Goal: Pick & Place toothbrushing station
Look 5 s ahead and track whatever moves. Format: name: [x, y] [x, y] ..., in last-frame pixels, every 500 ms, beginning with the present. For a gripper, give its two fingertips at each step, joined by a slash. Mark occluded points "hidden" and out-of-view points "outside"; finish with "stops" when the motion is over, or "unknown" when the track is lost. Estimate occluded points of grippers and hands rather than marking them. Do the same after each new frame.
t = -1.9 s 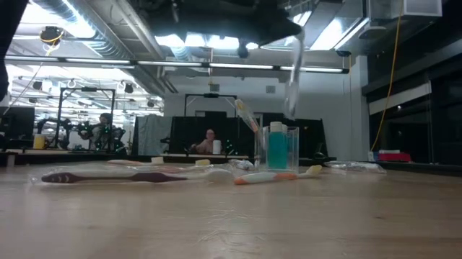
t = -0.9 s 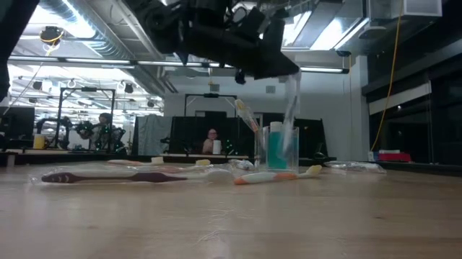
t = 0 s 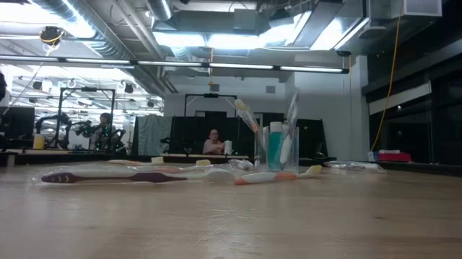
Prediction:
orange and white toothbrush: [172, 168] [172, 168] [172, 168] [168, 169] [172, 167] [177, 165] [182, 162] [230, 135] [278, 120] [276, 168] [274, 168]
robot's left gripper: outside [195, 47]/[201, 41] [192, 144]/[199, 145] [185, 168]/[193, 171] [184, 167]/[192, 166] [183, 168]/[191, 168] [192, 172]/[192, 172] [271, 61]/[271, 61] [273, 77]/[273, 77] [281, 90]/[281, 90] [215, 89]/[220, 87]

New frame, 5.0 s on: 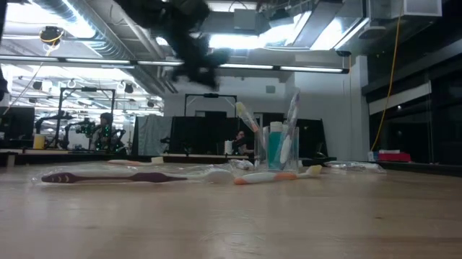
orange and white toothbrush: [136, 162] [136, 162] [135, 162] [132, 163] [120, 163] [111, 162] [103, 162] [108, 155] [165, 122] [221, 89] [252, 90]
robot's left gripper: [215, 89]/[220, 87] [154, 120]/[151, 120] [157, 141]/[150, 142] [160, 165]/[154, 168] [156, 166]/[156, 166] [178, 120]/[178, 120] [136, 145]/[130, 146] [126, 163]/[121, 165] [163, 144]/[164, 144] [222, 40]/[222, 40] [268, 69]/[268, 69]

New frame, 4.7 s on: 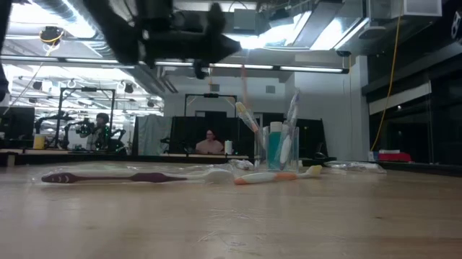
orange and white toothbrush: [244, 76] [258, 99] [271, 122] [276, 131] stops
wrapped purple and white toothbrush: [135, 176] [135, 176] [135, 176] [135, 176] [135, 176] [135, 176] [139, 176] [216, 119] [260, 85] [278, 95] [282, 117]
robot's left gripper: [241, 47]/[241, 47] [271, 87]/[271, 86] [268, 92]/[275, 84] [229, 73]/[237, 67] [197, 123]/[204, 118] [186, 141]/[187, 133] [191, 175]/[194, 170] [253, 116]/[253, 115] [269, 63]/[269, 63] [281, 48]/[281, 48] [287, 91]/[288, 90]

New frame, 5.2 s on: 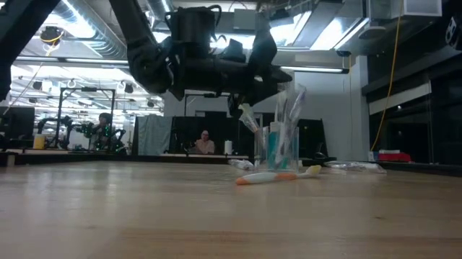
wrapped purple and white toothbrush: [282, 124] [290, 124] stops
orange and white toothbrush: [278, 176] [278, 176] [278, 176] [278, 176] [292, 176] [225, 167] [147, 158] [138, 170] [139, 170] stops
robot's left gripper: [286, 87]/[291, 79] [291, 80]/[301, 64] [238, 109]/[249, 97] [271, 164]/[284, 156] [261, 200]/[273, 198] [190, 194]/[191, 194] [140, 140]/[147, 141] [163, 149]/[173, 153] [169, 168]/[177, 171] [167, 175]/[173, 178] [183, 155]/[187, 153]

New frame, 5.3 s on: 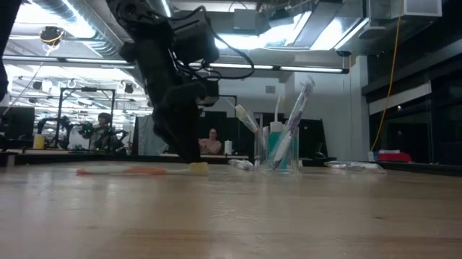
orange and white toothbrush: [142, 170] [142, 170] [214, 112] [251, 97] [267, 119] [276, 127] stops
robot's left gripper: [191, 164]/[196, 161] [193, 174]/[196, 173] [249, 118]/[249, 118] [251, 61]/[251, 61] [265, 87]/[266, 87] [276, 95]/[280, 93] [247, 75]/[260, 70] [216, 136]/[225, 131] [224, 157]/[232, 150] [226, 161]/[234, 154] [225, 161]/[234, 155]

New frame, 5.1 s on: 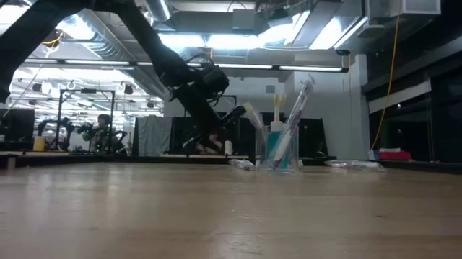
white plastic-wrapped packet: [242, 165] [242, 165] [242, 165] [242, 165] [242, 165] [244, 165] [246, 161] [247, 155] [251, 164] stops
robot's left gripper: [228, 157]/[237, 151] [237, 155]/[244, 151] [235, 149]/[241, 146] [230, 152]/[236, 149] [232, 155]/[238, 152] [235, 160]/[241, 157] [242, 151]/[242, 151] [243, 141]/[245, 140] [239, 144]/[248, 139] [246, 152]/[255, 148] [242, 146]/[250, 142]

